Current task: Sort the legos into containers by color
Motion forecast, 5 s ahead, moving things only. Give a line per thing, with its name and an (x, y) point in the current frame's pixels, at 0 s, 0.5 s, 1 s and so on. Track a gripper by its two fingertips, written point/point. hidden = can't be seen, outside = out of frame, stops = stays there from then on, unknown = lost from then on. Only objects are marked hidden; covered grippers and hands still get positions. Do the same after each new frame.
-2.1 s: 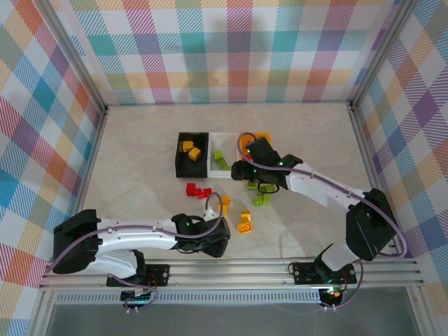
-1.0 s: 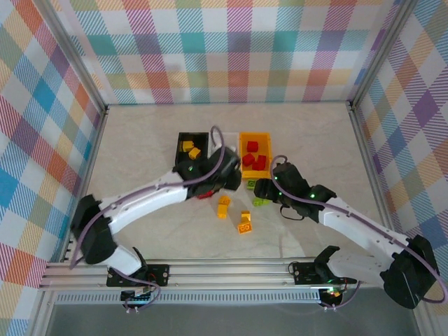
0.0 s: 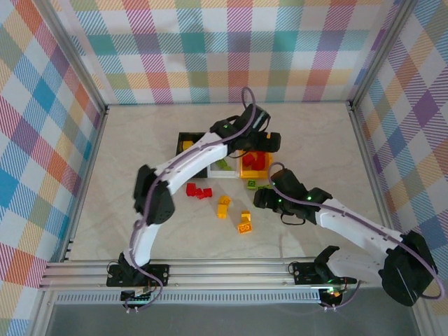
long yellow lego brick: (244, 228) hidden hidden hidden hidden hidden (197, 165) stops
robot's left gripper: (250, 140)/(275, 143) (196, 185)/(222, 188) (166, 203)/(193, 201) (162, 205)/(188, 202) (156, 210)/(182, 207) (155, 213)/(181, 209) (183, 207)/(207, 209) (213, 210)/(230, 216) (218, 212)/(224, 214) (194, 168)/(201, 167) (189, 152)/(206, 147)
robot's right gripper: (257, 200)/(275, 204) (237, 227)/(256, 224) (239, 229)/(254, 226) (238, 218)/(249, 216) (200, 169)/(211, 168) (183, 153)/(199, 154) (217, 164)/(234, 165) (243, 187)/(261, 187) (246, 187)/(264, 188) (248, 192)/(266, 193) (250, 196)/(268, 198)

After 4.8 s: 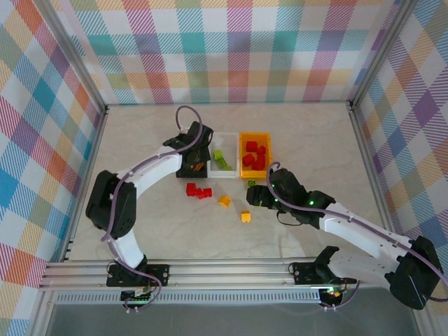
yellow lego brick: (246, 216) (246, 216) (246, 216) hidden hidden (189, 160) (188, 160) (188, 160) (188, 160) hidden (188, 160)
robot's left gripper: (193, 155)/(200, 153) (191, 142)/(216, 135) (172, 189)/(197, 183) (160, 198)/(185, 191) (158, 204)/(183, 197) (160, 206)/(185, 199) (178, 189)/(195, 187) (181, 183)/(197, 181) (182, 187)/(189, 186) (199, 168)/(207, 167) (246, 150)/(253, 150)
robot's right gripper: (250, 193)/(268, 195) (243, 204)/(262, 205) (237, 215)/(252, 214) (229, 202)/(236, 201) (190, 157)/(198, 157) (189, 152)/(206, 150) (220, 173)/(237, 172) (230, 177)/(248, 176) (233, 178)/(251, 177) (249, 188)/(267, 190) (262, 200)/(280, 203)

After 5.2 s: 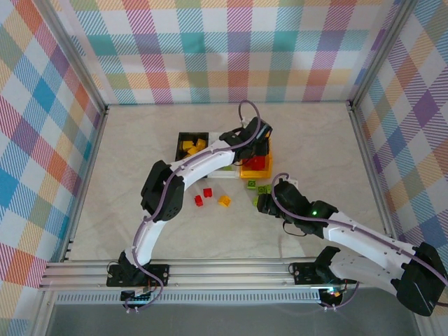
green lego brick: (258, 201) (258, 201) (258, 201) (258, 201) hidden hidden hidden (216, 167) (216, 167) (216, 167) hidden
robot's left gripper: (250, 146)/(264, 146) (239, 146)/(265, 146) (188, 194)/(213, 193) (172, 201)/(197, 198) (170, 204)/(195, 201) (166, 204)/(192, 200) (163, 209)/(189, 205) (181, 211)/(202, 211) (193, 201)/(205, 201) (196, 198)/(201, 198) (238, 157)/(244, 157)
robot's right gripper: (262, 201)/(281, 204) (256, 205)/(275, 207) (242, 191)/(258, 190) (250, 197)/(262, 197) (250, 203)/(263, 203) (236, 187)/(244, 187) (217, 154)/(227, 154) (219, 148)/(237, 149) (233, 157)/(251, 158) (243, 168)/(261, 169) (265, 189)/(284, 192)

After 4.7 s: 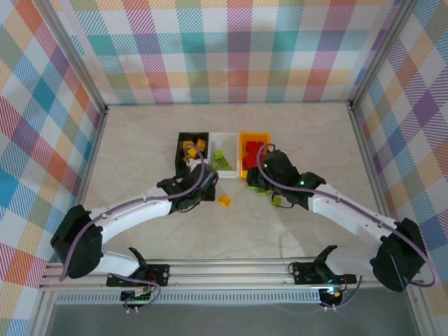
green lego brick: (276, 202) hidden hidden hidden hidden hidden hidden (227, 151) (227, 151) hidden hidden
robot's left gripper: (205, 187)/(210, 187) (252, 151)/(257, 151) (255, 142)/(277, 143) (218, 159)/(245, 161) (173, 200)/(199, 198) (166, 205)/(192, 203) (169, 204)/(196, 203) (197, 191)/(217, 190) (203, 191)/(212, 191) (215, 176)/(222, 176) (251, 148)/(259, 148)
robot's right gripper: (251, 174)/(270, 177) (270, 193)/(289, 198) (269, 200)/(288, 204) (271, 202)/(288, 207) (275, 201)/(282, 203) (233, 163)/(240, 163) (213, 151)/(229, 151) (238, 168)/(255, 169) (246, 175)/(264, 177) (255, 182)/(273, 185) (261, 192)/(279, 196)

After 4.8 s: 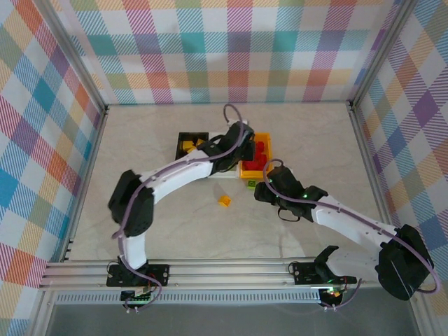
yellow lego brick: (225, 201) (225, 201) (225, 201) hidden hidden hidden (198, 160) stops
robot's left gripper: (243, 147)/(250, 147) (247, 149)/(268, 150) (211, 174)/(236, 176) (209, 201)/(229, 204) (219, 199)/(227, 201) (193, 169)/(201, 168) (187, 153)/(208, 148) (194, 164)/(219, 162) (178, 183)/(203, 180) (177, 185)/(202, 181) (174, 191)/(198, 187)
robot's right gripper: (259, 191)/(277, 194) (262, 193)/(280, 197) (259, 197)/(278, 201) (256, 194)/(274, 197) (259, 190)/(278, 194) (260, 190)/(279, 194) (261, 191)/(280, 195) (263, 188)/(281, 193) (264, 189)/(277, 193) (264, 205)/(281, 209) (263, 208)/(271, 209)

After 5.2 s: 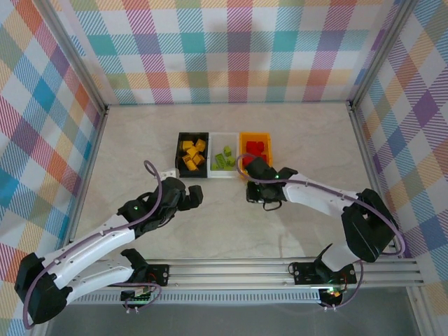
green lego brick: hidden (272, 189) (272, 189) hidden hidden hidden (220, 146) (220, 146) (220, 146) (220, 146) hidden
robot's left gripper: (172, 194)/(196, 190) (168, 199)/(192, 194) (169, 201)/(193, 196) (168, 204)/(192, 199) (169, 205)/(193, 200) (171, 206)/(195, 201) (193, 199)/(218, 199) (235, 191)/(255, 197) (243, 185)/(257, 190) (242, 191)/(248, 193) (220, 156)/(228, 155)
robot's right gripper: (252, 196)/(259, 196) (218, 156)/(232, 156) (243, 169)/(263, 170) (264, 190)/(282, 192) (265, 187)/(272, 188) (231, 151)/(239, 152) (227, 143)/(245, 145) (271, 167)/(291, 173) (277, 166)/(297, 173) (279, 166)/(299, 173) (276, 171)/(296, 178)

